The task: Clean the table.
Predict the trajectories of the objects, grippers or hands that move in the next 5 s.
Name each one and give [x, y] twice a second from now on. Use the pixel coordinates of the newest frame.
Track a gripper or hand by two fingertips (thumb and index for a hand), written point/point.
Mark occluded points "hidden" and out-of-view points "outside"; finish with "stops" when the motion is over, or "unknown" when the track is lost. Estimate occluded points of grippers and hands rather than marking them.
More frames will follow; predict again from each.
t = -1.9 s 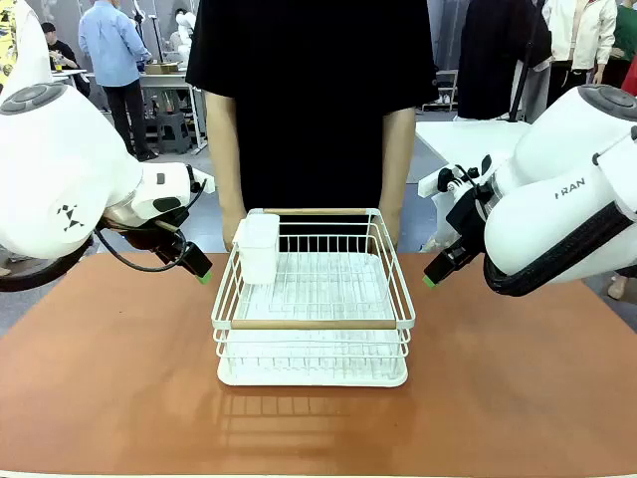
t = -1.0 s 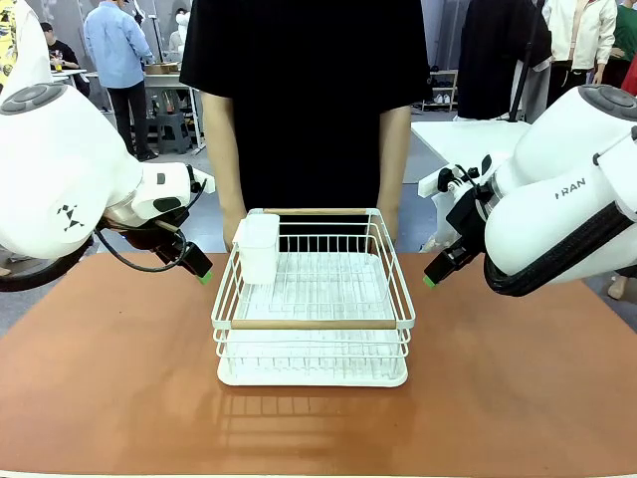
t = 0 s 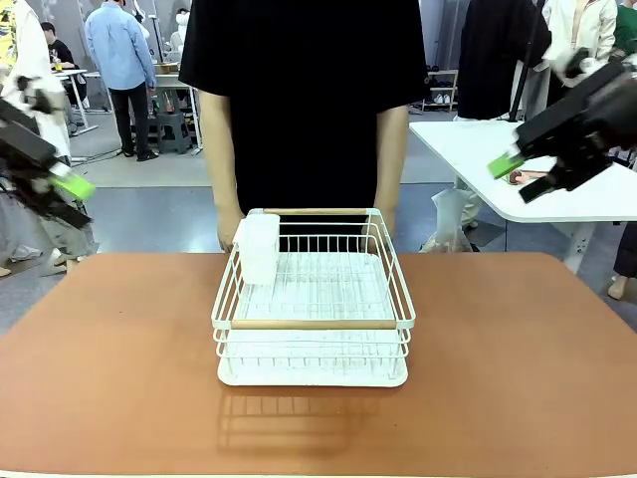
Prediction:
pink-handled lint roller: [520, 175] [520, 175] [520, 175] [520, 175] [520, 175] [520, 175] [520, 175] [535, 158] [440, 143] [334, 141] [281, 146]
hand on the left: [239, 245]/[230, 256] [240, 245]/[232, 256] [241, 245]/[233, 255] [242, 245]/[234, 254] [243, 244]/[235, 254] [290, 247]/[279, 259] [336, 249]/[327, 262] [338, 247]/[328, 261] [356, 171]/[354, 184] [317, 123]/[326, 147] [272, 134]/[279, 151]
hand on the right: [373, 239]/[380, 252] [374, 239]/[381, 252] [376, 240]/[382, 253] [376, 240]/[381, 253] [375, 240]/[376, 253] [482, 186]/[489, 198] [514, 164]/[529, 171] [529, 153]/[544, 153] [439, 137]/[443, 145] [337, 127]/[331, 143] [334, 150]/[330, 159]
robot's left gripper: [92, 200]/[91, 227] [1, 186]/[17, 234] outside stops
robot's right gripper: [525, 196]/[498, 172] [633, 197]/outside outside outside stops

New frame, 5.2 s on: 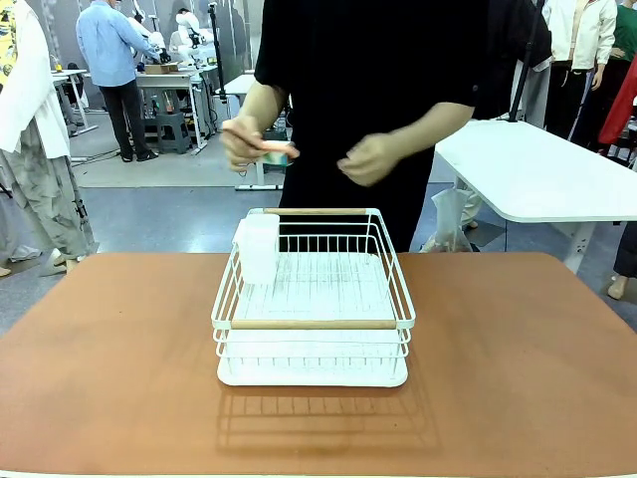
pink-handled lint roller: [265, 148] [171, 158] [137, 153] [130, 154] [127, 156] [118, 162] [108, 168] [104, 166] stops
hand on the left: [258, 141]/[262, 152] [166, 145]/[151, 149] [134, 137]/[113, 140] [127, 138]/[106, 139] [123, 140]/[102, 141] [114, 146]/[92, 145] [105, 153]/[83, 152] [103, 151]/[82, 151] [113, 167]/[93, 169] [129, 198]/[108, 203] [221, 227]/[213, 236]
hand on the right: [342, 161]/[339, 167] [412, 218]/[414, 229] [418, 239]/[422, 251] [415, 243]/[419, 254] [413, 245]/[418, 255] [398, 244]/[403, 255] [388, 241]/[394, 253] [388, 241]/[394, 253] [387, 241]/[393, 253] stops
robot's left gripper: outside outside outside [25, 99]/[17, 163] [65, 90]/[49, 150] [90, 108]/[68, 161] [95, 133]/[82, 162] [87, 141]/[81, 152] [84, 145]/[78, 156] stops

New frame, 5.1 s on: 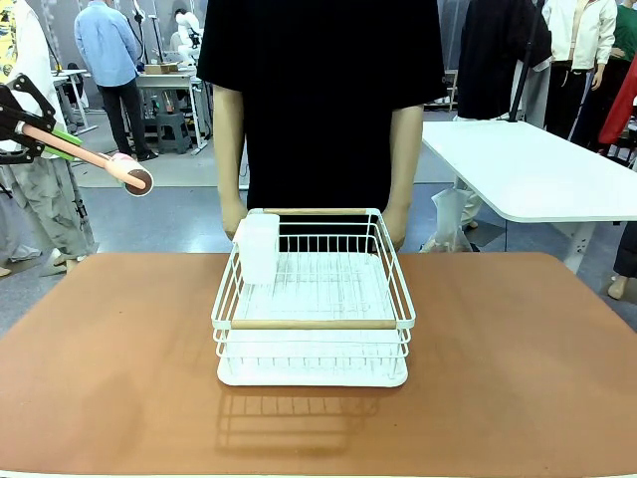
white wire dish rack: [313, 298] [313, 298] [312, 297] [312, 296] [312, 295] [312, 268] [312, 193] [315, 167] [310, 160] [306, 156] [308, 152]
pink-handled lint roller: [99, 163] [99, 163] [99, 163] [99, 163] [99, 163] [99, 163] [99, 163] [99, 163] [99, 163] [104, 168] [126, 189]
hand on the left: [240, 233]/[234, 243] [245, 238]/[238, 249] [246, 241]/[239, 254] [242, 240]/[235, 258] [239, 239]/[232, 261] [236, 216]/[227, 241] [243, 176]/[235, 195] [255, 160]/[245, 179] [252, 154]/[244, 173] [252, 147]/[245, 167] [257, 144]/[249, 163]
hand on the right: [382, 240]/[387, 253] [378, 241]/[380, 254] [377, 242]/[379, 256] [380, 242]/[386, 260] [383, 242]/[394, 264] [373, 233]/[385, 238] [368, 178]/[380, 192] [375, 162]/[385, 174] [371, 155]/[382, 168] [364, 150]/[375, 162] [362, 144]/[373, 158]
robot's left gripper: [79, 145]/[73, 156] [79, 145]/[73, 156] [79, 145]/[73, 156] [79, 145]/[73, 156] [79, 145]/[73, 156] [79, 145]/[73, 156] [79, 145]/[73, 156] [79, 145]/[73, 156] [79, 145]/[73, 156] [79, 144]/[73, 155] [98, 150]/[91, 159]

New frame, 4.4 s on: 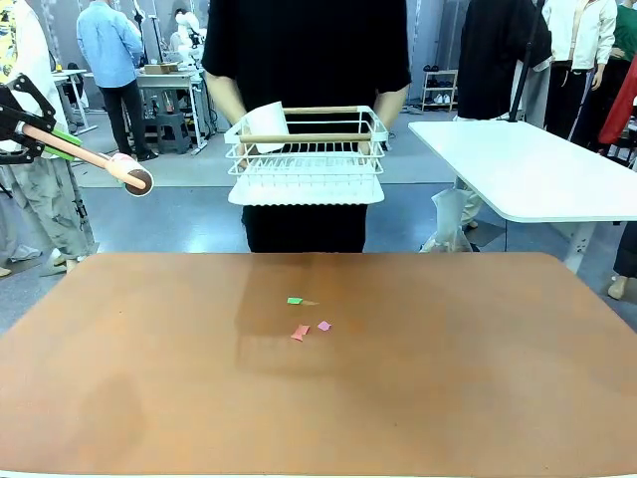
white wire dish rack: [306, 156] [307, 153] [309, 149] [314, 145] [310, 142] stops
pink-handled lint roller: [99, 163] [122, 185] [144, 207] [151, 217] [156, 221] [195, 258] [205, 279] [210, 286] [212, 288] [236, 290] [270, 291]
hand on the left: [251, 147]/[244, 167] [256, 144]/[248, 164] [261, 141]/[253, 160] [267, 138]/[258, 156] [264, 135]/[255, 153] stops
hand on the right: [364, 151]/[375, 163] [362, 145]/[373, 159] [361, 140]/[372, 154] [367, 140]/[377, 152] [363, 137]/[373, 150] stops
robot's left gripper: [79, 145]/[73, 156] [87, 146]/[80, 155] [126, 183]/[120, 190] [133, 196]/[127, 201] [140, 200]/[133, 205] [182, 238]/[175, 243] [194, 260]/[186, 264] [199, 268]/[192, 272] [199, 268]/[192, 273] [225, 272]/[218, 276] [258, 273]/[251, 277]

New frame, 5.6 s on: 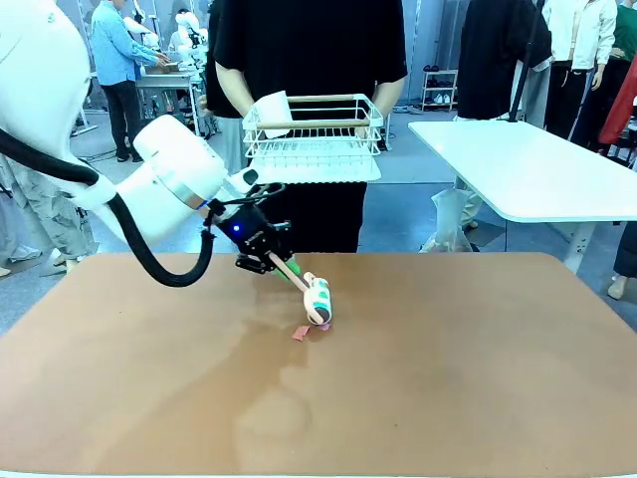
pink-handled lint roller: [308, 291] [335, 291] [352, 292] [341, 267] [281, 271] [224, 284] [212, 304] [209, 318] [229, 320] [261, 321] [295, 321]
green paper scrap: [321, 295] hidden hidden hidden hidden hidden hidden hidden hidden [278, 324] [309, 324]
purple paper scrap: [324, 326] hidden hidden hidden hidden hidden hidden hidden [245, 347] [270, 358] hidden
red paper scrap: [301, 333] [301, 333] [301, 333] [301, 333] [301, 333] [301, 333] [301, 333] [301, 333] [301, 333] [307, 330] [323, 322]
robot's left gripper: [300, 273]/[292, 278] [326, 272]/[318, 277] [344, 270]/[335, 275] [331, 244]/[322, 249] [271, 249]/[263, 254] [199, 262]/[191, 268] [185, 283]/[178, 289] [196, 299]/[189, 305] [213, 300]/[205, 305] [254, 301]/[245, 306] [290, 301]/[282, 306]

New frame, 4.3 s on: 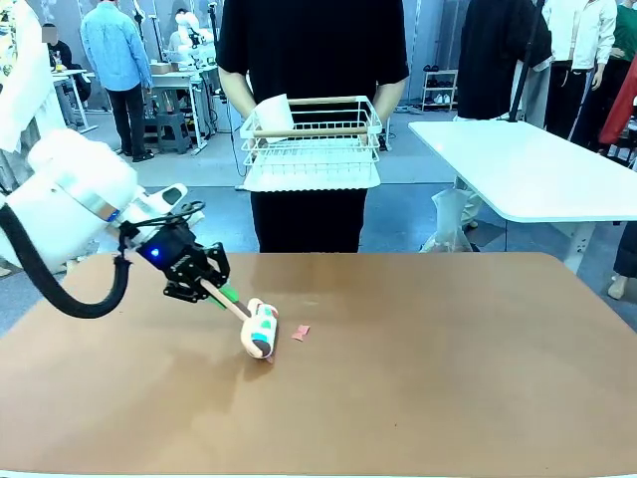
white wire dish rack: [311, 144] [311, 144] [311, 143] [312, 143] [310, 143] [305, 144] [297, 145] [285, 147] [286, 148] [283, 149] [278, 166]
pink-handled lint roller: [248, 321] [282, 321] [316, 321] [346, 312] [343, 265] [286, 235] [202, 228] [152, 230] stops
green paper scrap: [266, 325] [297, 324] [328, 324] [365, 318] [365, 272] [311, 243] [225, 238] [175, 242] stops
purple paper scrap: [270, 358] hidden hidden [364, 351] [359, 307] [302, 275] [213, 266] [161, 268] stops
red paper scrap: [301, 333] [316, 325] [332, 317] [365, 309] [364, 264] [313, 235] [228, 231] [178, 235] stops
hand on the left: [261, 139]/[252, 158] [261, 139]/[252, 158] [261, 139]/[252, 158] [262, 139]/[253, 158] [260, 139]/[251, 158] [256, 140]/[247, 158] [250, 140]/[241, 159] [239, 143]/[230, 161] [239, 144]/[230, 162] [235, 145]/[226, 163] [230, 153]/[221, 173]
hand on the right: [362, 139]/[374, 153] [362, 139]/[374, 153] [362, 139]/[374, 153] [362, 139]/[374, 153] [361, 139]/[373, 153] [357, 140]/[369, 154] [350, 141]/[361, 155] [343, 144]/[354, 158] [344, 145]/[355, 159] [340, 147]/[351, 161] [338, 160]/[348, 172]
robot's left gripper: [236, 300]/[228, 306] [278, 301]/[270, 306] [306, 300]/[298, 305] [340, 291]/[331, 296] [336, 243]/[327, 249] [274, 210]/[266, 216] [192, 205]/[184, 210] [139, 207]/[130, 210] stops

